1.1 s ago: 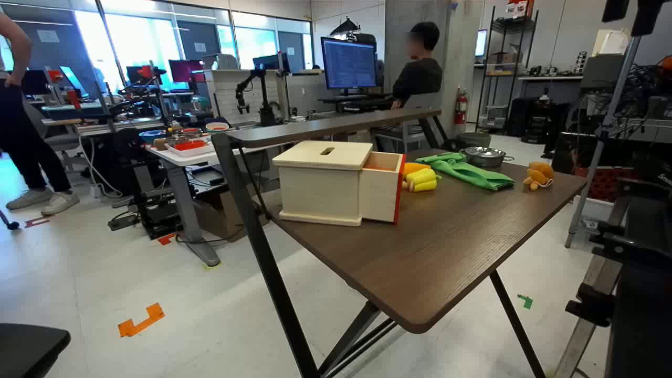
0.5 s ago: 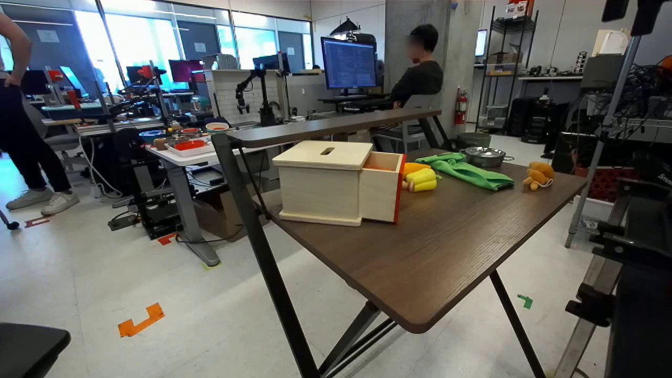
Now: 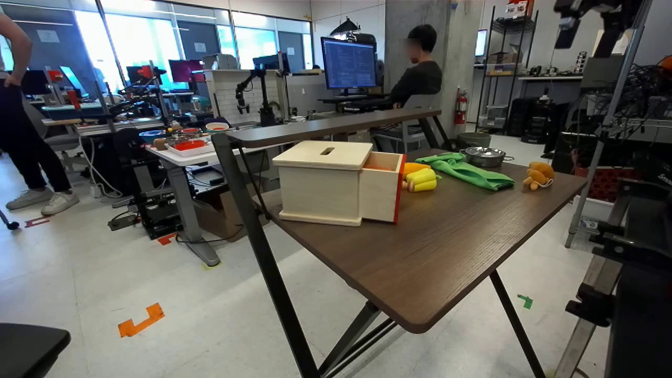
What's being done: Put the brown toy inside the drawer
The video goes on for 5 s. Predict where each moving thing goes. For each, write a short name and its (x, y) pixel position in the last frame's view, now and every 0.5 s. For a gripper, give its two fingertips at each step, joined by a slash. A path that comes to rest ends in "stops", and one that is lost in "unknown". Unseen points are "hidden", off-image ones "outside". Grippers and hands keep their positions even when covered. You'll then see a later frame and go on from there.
brown plush toy: (539, 175) (539, 175) (539, 175) (539, 175) (543, 175) (548, 175) (545, 172) (522, 152) (486, 139) (446, 140) (406, 142)
gripper: (601, 57)/(565, 49) (578, 117)/(536, 114) (582, 148)/(538, 145) (590, 164)/(546, 161) (584, 167)/(542, 164) (563, 174)/(538, 173) (550, 176)/(543, 176) (528, 156)/(523, 156) (478, 125)/(473, 124) (430, 122)/(426, 120) (399, 140)/(394, 139)

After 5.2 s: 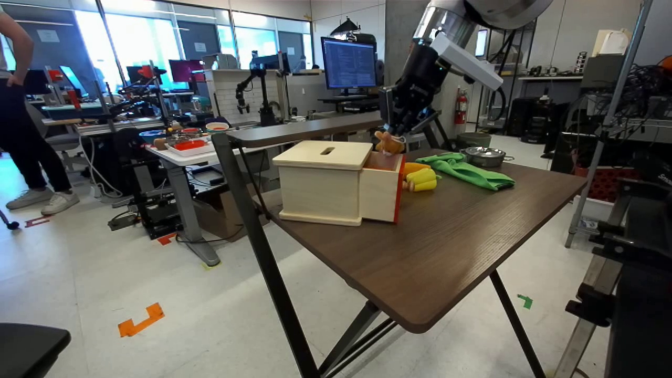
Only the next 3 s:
brown plush toy: (390, 143) (384, 142) (380, 142) (382, 143) (383, 146) (383, 155) (382, 163)
gripper: (390, 147)/(386, 146) (381, 148)/(377, 147) (380, 147)/(375, 146) (380, 147)/(376, 146) (387, 149)/(375, 145) (402, 153)/(372, 144) (414, 129)/(379, 116)

